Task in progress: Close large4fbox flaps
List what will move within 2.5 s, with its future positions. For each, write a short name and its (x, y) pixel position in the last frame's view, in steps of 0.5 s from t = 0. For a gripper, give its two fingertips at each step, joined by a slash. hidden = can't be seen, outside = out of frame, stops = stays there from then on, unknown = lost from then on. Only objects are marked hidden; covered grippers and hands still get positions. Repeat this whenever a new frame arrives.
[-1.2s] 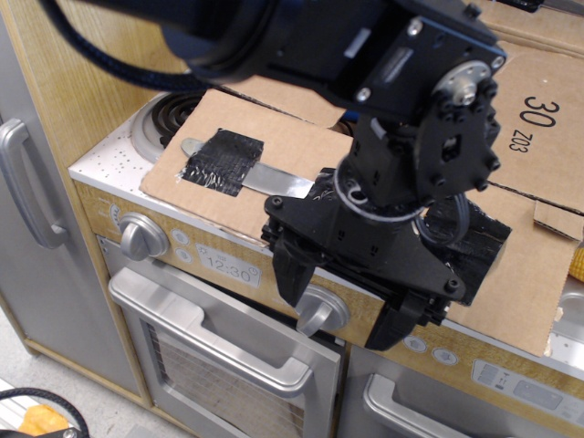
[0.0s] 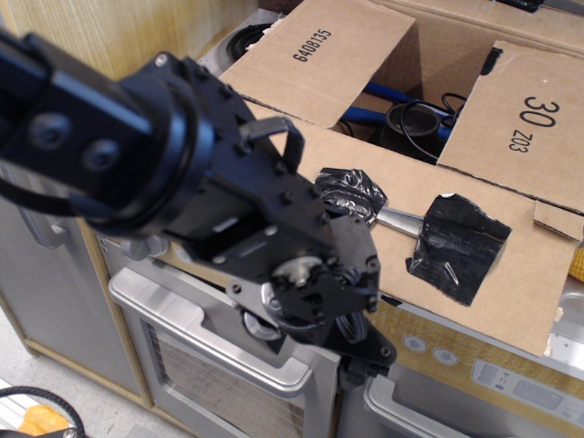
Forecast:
long cardboard box flap with black tape: (361, 212) (362, 209) (369, 189) (386, 132) (401, 104) (411, 89)
black robot gripper: (276, 352)/(345, 388) (286, 325)/(353, 364) (299, 281)/(363, 328) (332, 189)/(397, 248) (384, 122)/(441, 177) (427, 77)/(475, 128)

